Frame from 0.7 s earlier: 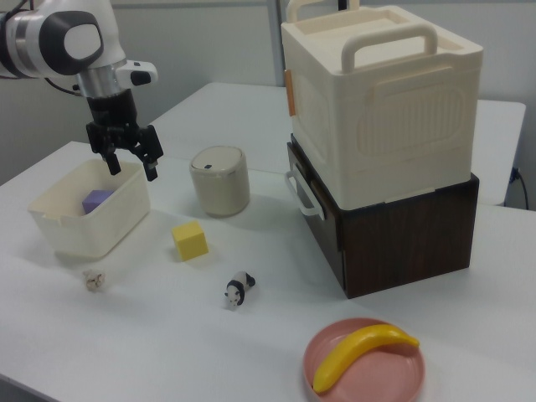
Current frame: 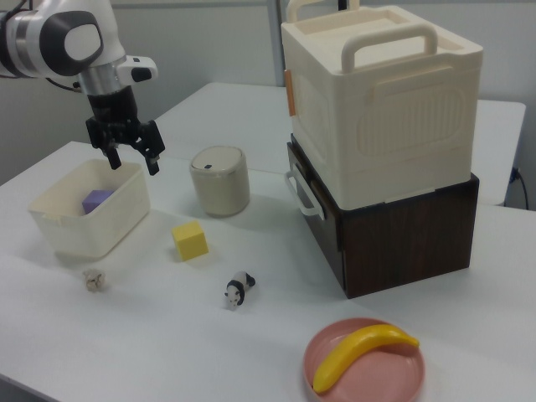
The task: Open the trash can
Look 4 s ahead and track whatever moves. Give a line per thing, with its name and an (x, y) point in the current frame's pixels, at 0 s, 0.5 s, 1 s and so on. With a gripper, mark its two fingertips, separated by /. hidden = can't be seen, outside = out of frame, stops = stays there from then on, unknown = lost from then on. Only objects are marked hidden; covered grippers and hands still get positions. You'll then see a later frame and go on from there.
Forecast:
small cream trash can: (220, 181) (220, 181) (220, 181) (220, 181) (220, 181) (221, 174) (222, 169) stops
gripper: (155, 173)/(120, 168) (152, 176)/(126, 172) (154, 161)/(154, 161) (195, 155)/(194, 155) (212, 162)/(212, 162) (216, 164)/(216, 164) (203, 141)/(196, 141) (178, 157)/(144, 154) (173, 154)/(139, 149)

